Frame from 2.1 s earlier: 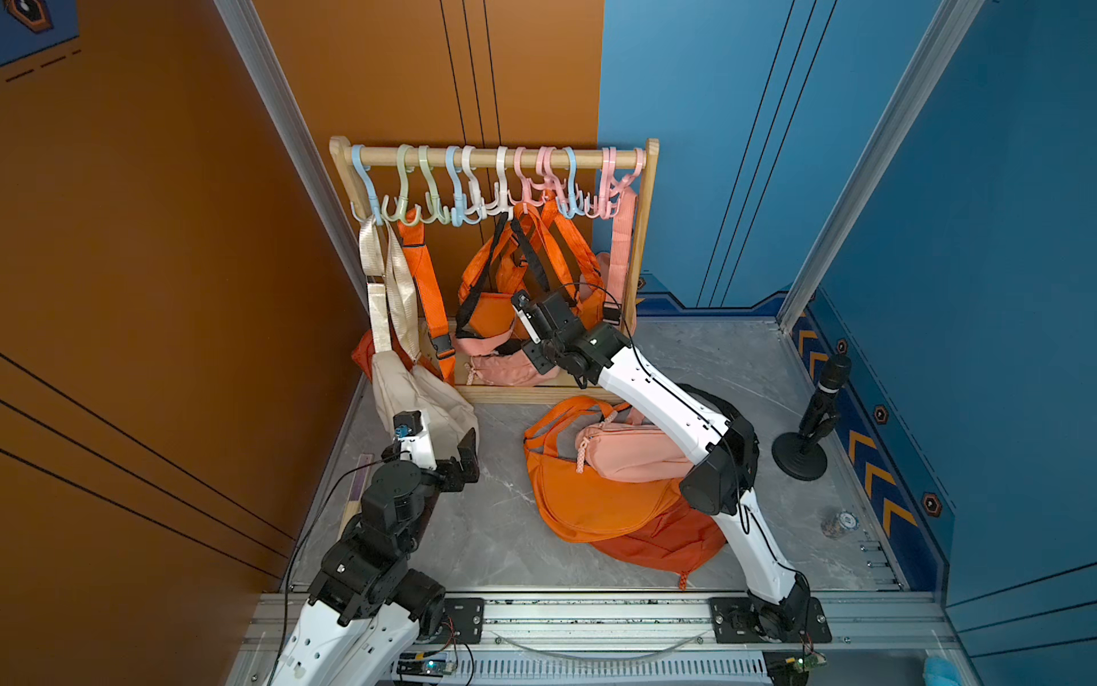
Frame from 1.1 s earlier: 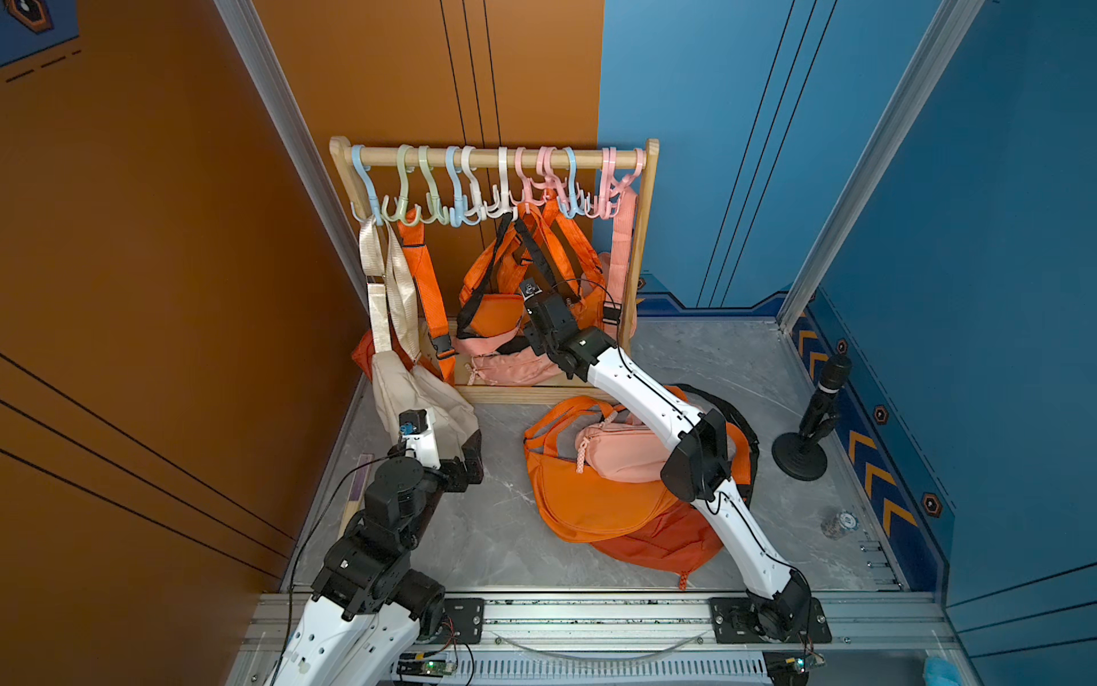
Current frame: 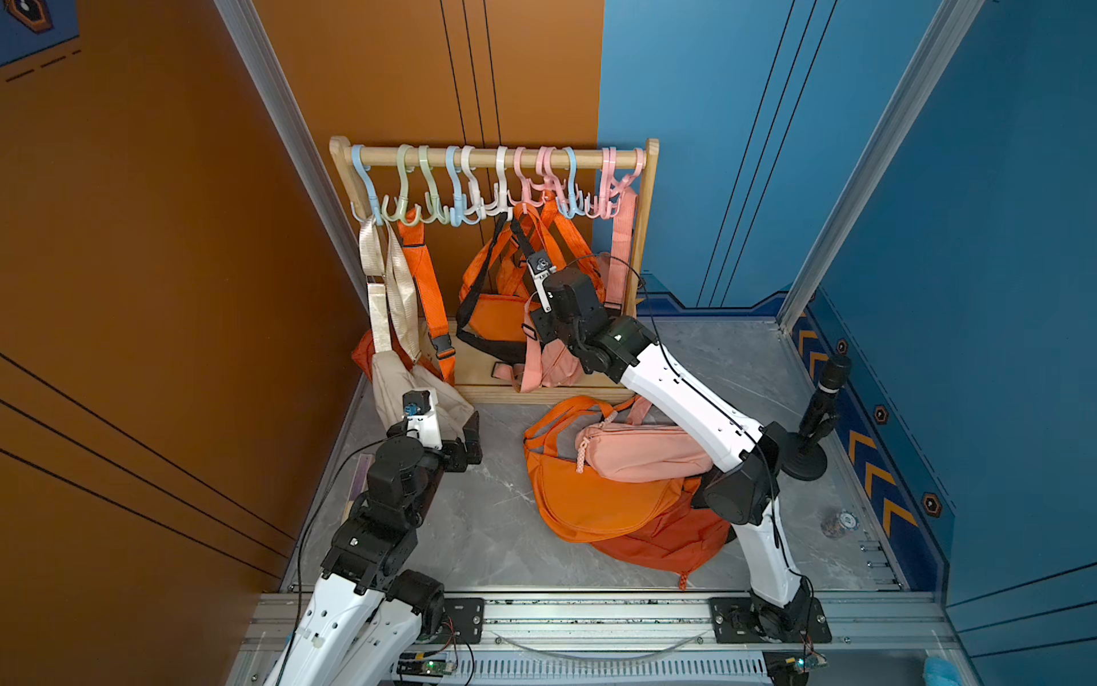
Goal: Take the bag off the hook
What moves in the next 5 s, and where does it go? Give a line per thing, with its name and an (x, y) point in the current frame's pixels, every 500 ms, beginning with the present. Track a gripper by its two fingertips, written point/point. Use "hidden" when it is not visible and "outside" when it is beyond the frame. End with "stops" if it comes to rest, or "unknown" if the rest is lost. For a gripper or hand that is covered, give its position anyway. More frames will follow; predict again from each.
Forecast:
pink waist bag: (548, 357) (564, 355) (578, 358) (601, 377) (614, 393) (622, 422) (637, 455) (674, 480) stops
left gripper: (477, 412)/(466, 427) (516, 417)/(494, 439) (545, 413)/(528, 422) (540, 392)/(531, 393) (513, 367)/(506, 366) (496, 360)/(490, 357) (519, 365)/(512, 362) (612, 379)/(605, 374) (644, 358)/(638, 353) (647, 371)/(640, 366) (643, 374)/(633, 370)
right gripper: (531, 314)/(537, 309) (548, 300)/(554, 295) (564, 300)/(569, 293) (600, 316)/(605, 309) (641, 326)/(646, 319) (678, 366)/(683, 359) (712, 421)/(717, 414) (752, 449)/(758, 444) (744, 453)/(751, 448) (726, 453)/(733, 448) (711, 450)/(720, 439)

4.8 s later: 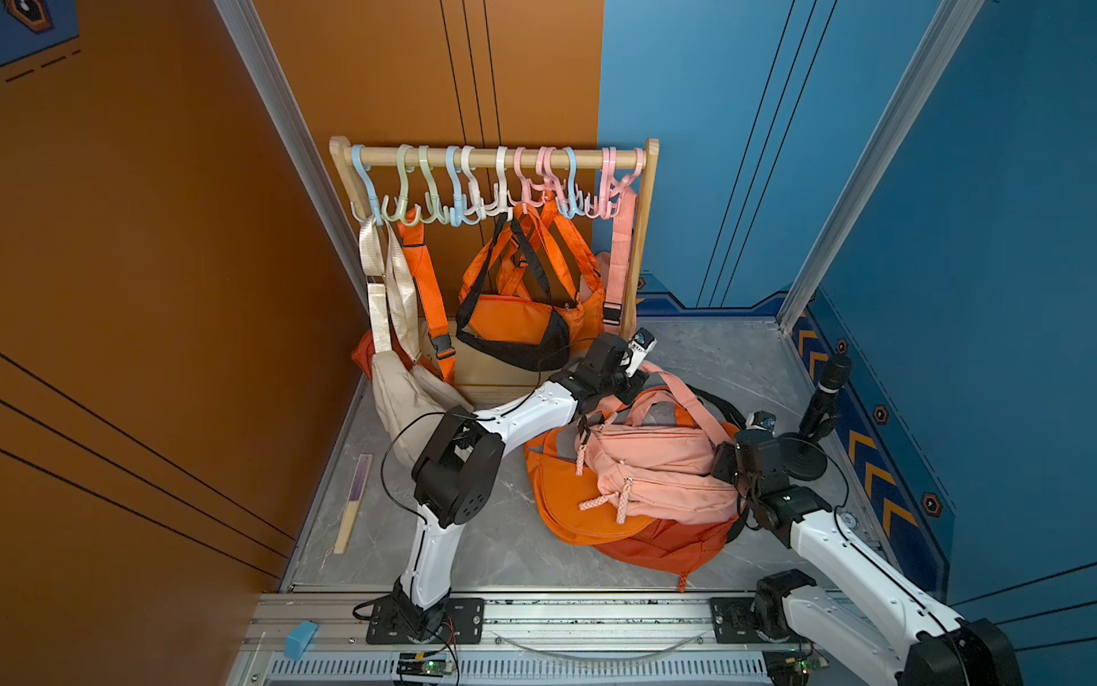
left gripper: (650, 376)/(643, 370) (634, 372)/(619, 369) (614, 369)/(595, 372) (543, 353)/(526, 357) (508, 357)/(493, 366) (488, 366)/(474, 377) (490, 371)/(476, 382) (493, 374)/(479, 384) (495, 375)/(481, 386) (496, 355)/(483, 363) (497, 327)/(483, 333)
right gripper: (718, 449)/(725, 444) (701, 451)/(711, 432) (698, 436)/(708, 412) (693, 404)/(697, 379) (636, 368)/(632, 345) (583, 338)/(575, 317) (550, 322)/(544, 303) (542, 307)/(538, 288) (531, 295)/(529, 279) (537, 287)/(536, 276) (547, 282)/(547, 274)

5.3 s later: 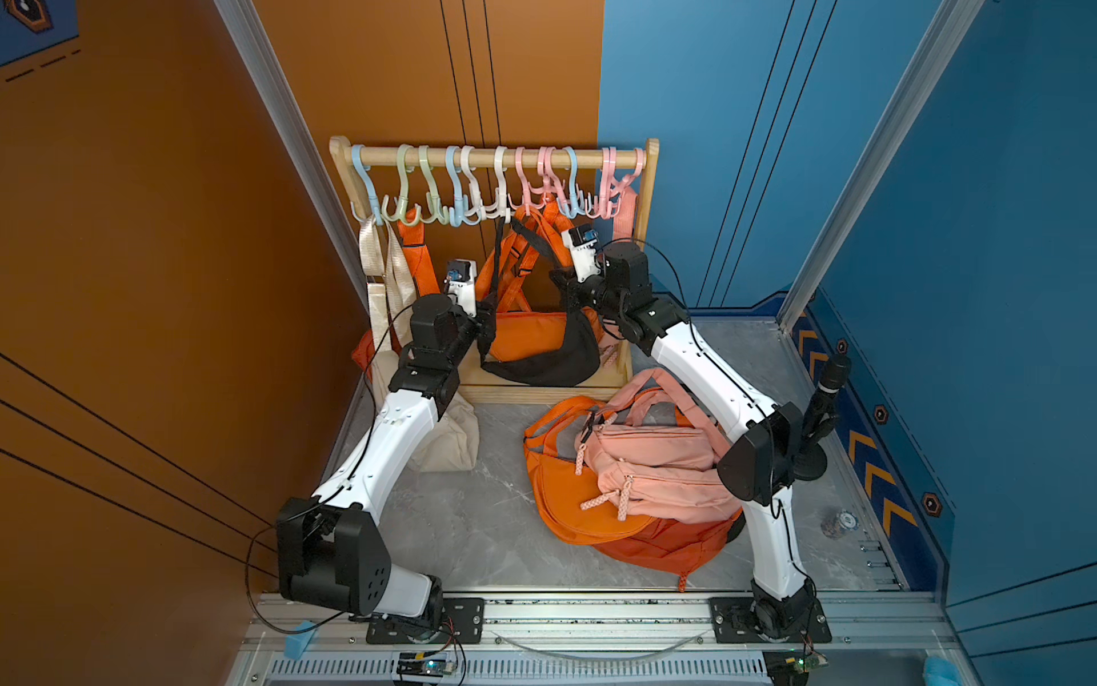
black sling bag: (542, 338) (537, 338) (543, 338) (539, 335) (527, 324) (514, 310) (543, 341) (572, 371) (615, 413) (662, 459) (677, 483)
left gripper: (497, 309)/(483, 314) (497, 284)/(486, 288) (498, 275)/(490, 279) (494, 268)/(487, 271) (483, 251)/(477, 253) (475, 233)/(468, 233) (500, 275)/(493, 273) (525, 316)/(518, 313) (555, 355)/(548, 350) (586, 393)/(580, 387) (607, 390)/(601, 385)
right gripper: (552, 280)/(552, 273) (554, 283)/(554, 276) (558, 279)/(558, 272) (560, 278)/(560, 271) (552, 276)/(552, 269) (542, 273)/(542, 266) (580, 302)/(581, 295) (618, 330)/(621, 324) (681, 368)/(685, 361) (750, 408)/(755, 401) (762, 418)/(768, 411)

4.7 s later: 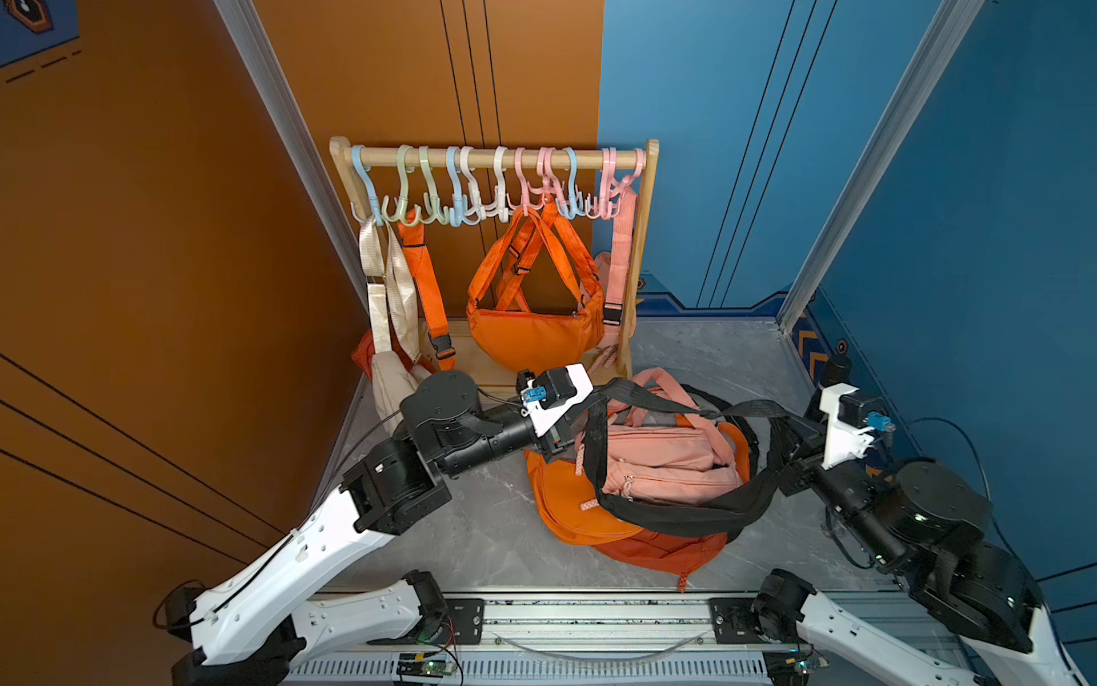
left gripper: (598, 408)/(593, 401) (612, 378)/(606, 374) (617, 374)/(610, 370) (609, 378)/(602, 375) (602, 386)/(591, 384) (588, 392)/(571, 393) (534, 389)/(518, 397) (492, 387)/(477, 401) (491, 394)/(477, 406) (490, 400)/(477, 412) (497, 367)/(483, 378)
right gripper: (778, 424)/(783, 417) (751, 414)/(758, 407) (726, 409)/(733, 402) (715, 407)/(722, 399) (694, 398)/(699, 382) (666, 382)/(669, 360) (621, 348)/(617, 326) (584, 319)/(575, 297) (580, 308)/(573, 287) (577, 297)/(571, 278) (575, 288)/(571, 276)

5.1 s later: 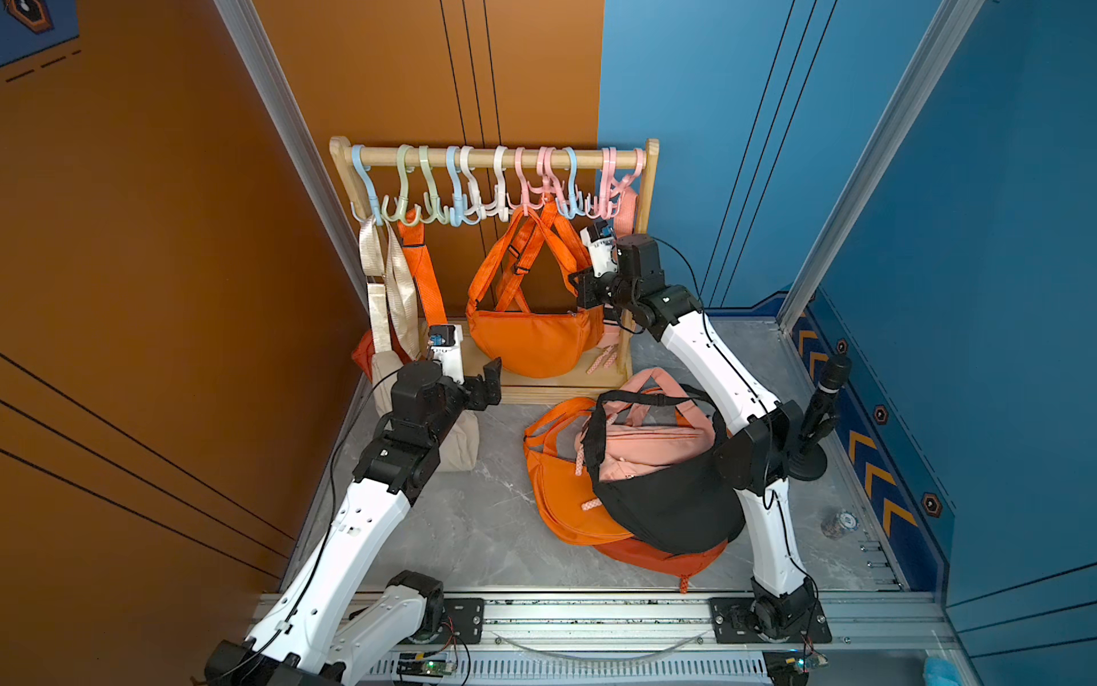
large orange sling bag: (535, 317) (535, 319) (537, 319) (536, 316) (535, 312) (533, 307) (529, 300) (543, 323) (584, 364) (633, 410) (670, 454)
left gripper: (499, 358)/(485, 369) (513, 309)/(499, 317) (521, 278)/(513, 281) (520, 269)/(512, 272) (518, 261)/(511, 263) (513, 252)/(506, 253) (501, 242)/(494, 242) (514, 273)/(507, 272) (563, 303)/(556, 300) (605, 347)/(598, 341) (629, 408)/(624, 400)
right gripper: (574, 286)/(571, 276) (573, 286)/(571, 280) (574, 283)/(573, 276) (575, 282)/(573, 275) (576, 280)/(574, 273) (575, 275)/(573, 268) (571, 265)/(571, 258) (587, 283)/(587, 276) (638, 321)/(639, 314) (704, 354)/(708, 347) (759, 384)/(764, 377)

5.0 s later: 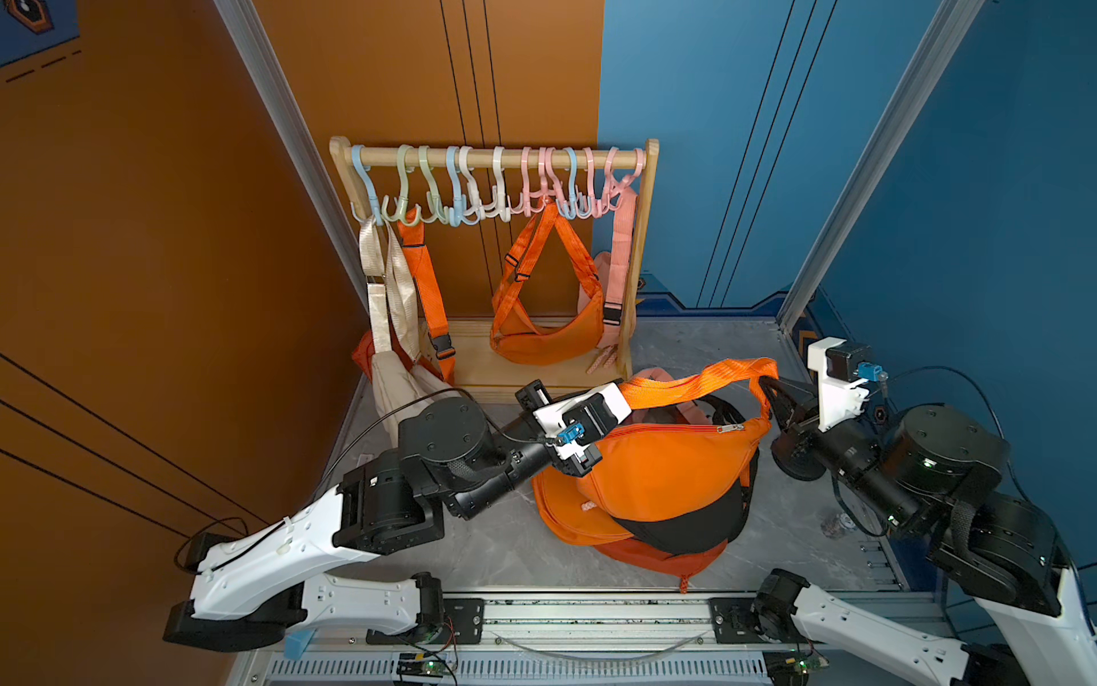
large orange sling bag: (670, 454) (656, 460) (648, 461) stops
left gripper: (629, 408)/(624, 400) (602, 372)/(595, 369) (612, 376)/(605, 372) (615, 384)/(608, 381) (617, 391)/(610, 387) (587, 383)/(577, 384) (549, 371)/(536, 380) (539, 338)/(525, 346) (535, 299)/(521, 304) (535, 270)/(522, 273) (540, 254)/(529, 256)
right gripper: (759, 384)/(764, 377) (708, 417)/(715, 408) (701, 408)/(708, 400) (700, 414)/(707, 405) (701, 416)/(709, 404) (696, 413)/(703, 395) (690, 409)/(694, 386) (675, 410)/(676, 386) (658, 412)/(655, 388) (646, 413)/(641, 389) (640, 411)/(636, 387)

